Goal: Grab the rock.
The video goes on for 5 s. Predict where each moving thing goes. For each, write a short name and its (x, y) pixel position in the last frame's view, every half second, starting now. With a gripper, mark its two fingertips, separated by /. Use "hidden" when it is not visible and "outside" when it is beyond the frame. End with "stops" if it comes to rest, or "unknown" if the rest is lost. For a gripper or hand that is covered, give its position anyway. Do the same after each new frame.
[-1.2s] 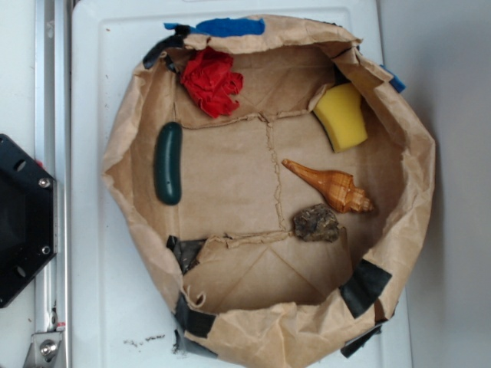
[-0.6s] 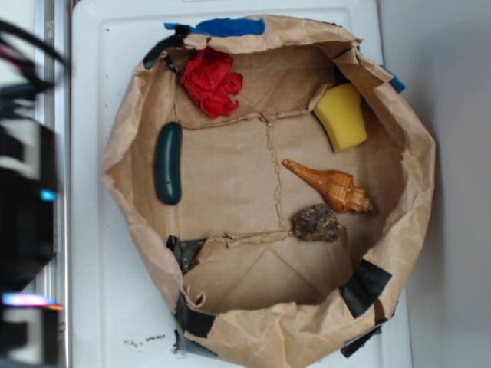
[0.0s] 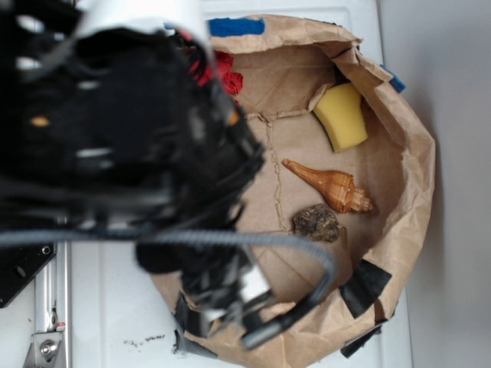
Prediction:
black robot gripper: (165, 192)/(215, 173) (227, 180)/(280, 168) (229, 177)/(280, 163) (242, 174)/(290, 161) (259, 196)/(305, 188) (268, 220)/(315, 216) (276, 221)/(324, 215) (279, 207)/(324, 198) (283, 200)/(327, 189) (291, 203)/(336, 191) (293, 212)/(338, 201)

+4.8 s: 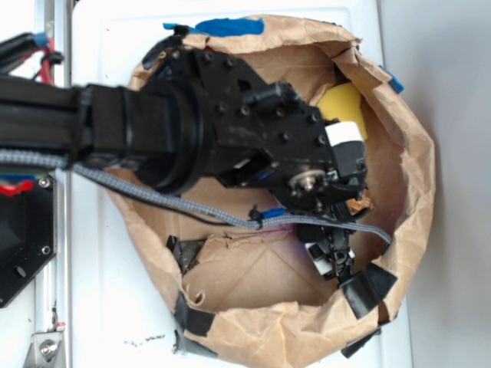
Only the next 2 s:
black robot gripper: (293, 207)/(338, 196) (294, 219)/(338, 209) (307, 221)/(344, 213) (288, 204)/(325, 201) (268, 187)/(305, 189)

